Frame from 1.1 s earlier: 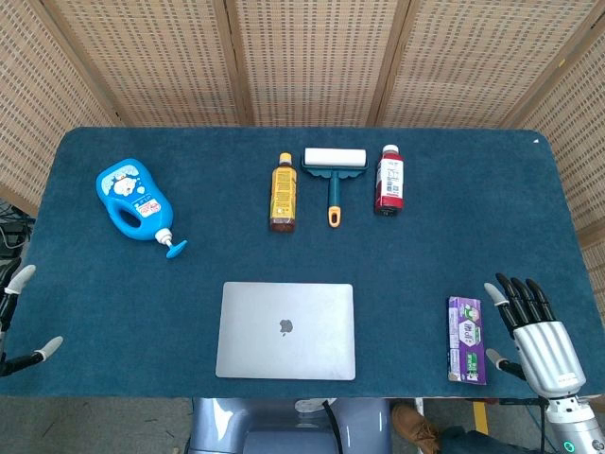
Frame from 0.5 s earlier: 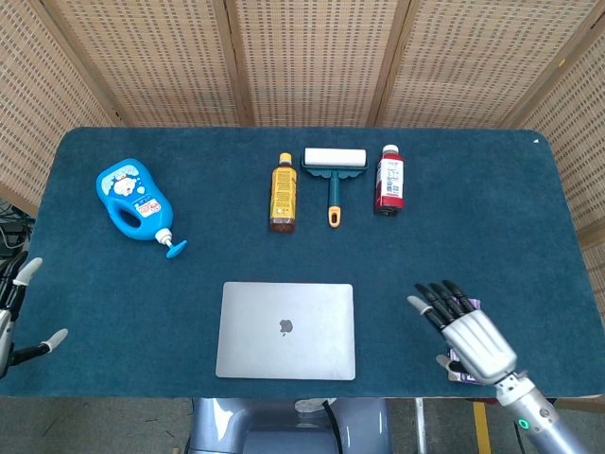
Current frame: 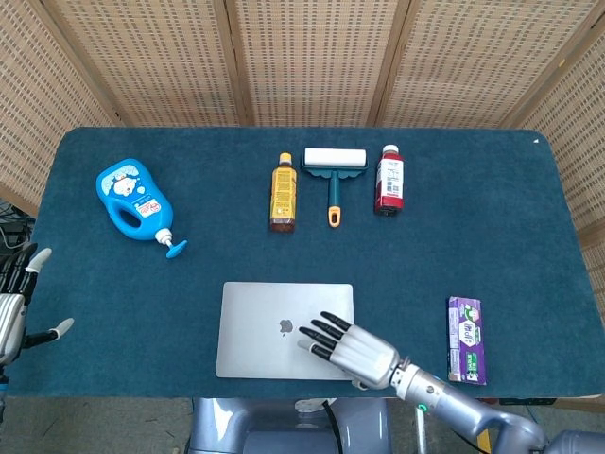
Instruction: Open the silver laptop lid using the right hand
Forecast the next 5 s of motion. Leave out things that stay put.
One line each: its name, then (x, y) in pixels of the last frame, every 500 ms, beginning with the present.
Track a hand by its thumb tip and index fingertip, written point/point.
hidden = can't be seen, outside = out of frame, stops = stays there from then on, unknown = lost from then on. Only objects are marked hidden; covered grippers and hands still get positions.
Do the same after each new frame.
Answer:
silver laptop: (286, 331) (286, 331) (286, 331) (285, 328) (284, 323) (284, 308) (294, 290) (296, 289) stops
left hand: (73, 320)/(50, 250) (74, 316)/(54, 246) (74, 313)/(53, 244) (73, 312)/(51, 243) (71, 312)/(49, 243) (73, 313)/(51, 244) (75, 315)/(55, 246) (97, 311)/(91, 248) (141, 311)/(162, 271) (174, 324)/(206, 306) (203, 332)/(233, 317)
right hand: (338, 371)/(299, 342) (302, 374)/(266, 355) (287, 375)/(252, 358) (281, 374)/(247, 358) (279, 371)/(246, 354) (283, 352)/(249, 335) (298, 309)/(267, 285) (307, 292)/(275, 261) (314, 281)/(285, 245) (315, 276)/(287, 241) (316, 273)/(287, 238)

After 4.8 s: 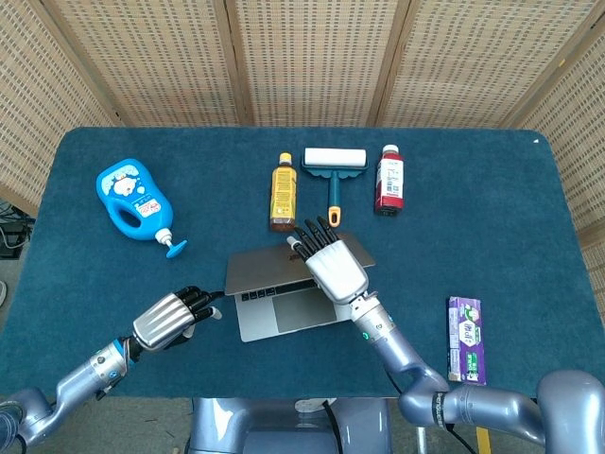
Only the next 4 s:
silver laptop: (298, 287) (298, 286) (297, 285) (295, 280) (293, 270) (291, 262) stops
left hand: (189, 331)/(220, 316) (224, 333)/(251, 320) (234, 338)/(263, 325) (234, 338)/(263, 325) (235, 338)/(265, 325) (235, 338)/(265, 325) (232, 337)/(265, 319) (190, 332)/(216, 281) (97, 335)/(78, 266)
right hand: (316, 273)/(287, 238) (316, 271)/(286, 236) (319, 264)/(290, 229) (328, 234)/(307, 197) (335, 204)/(318, 167) (339, 188)/(327, 149) (351, 198)/(336, 151) (423, 234)/(416, 167) (475, 296)/(481, 232)

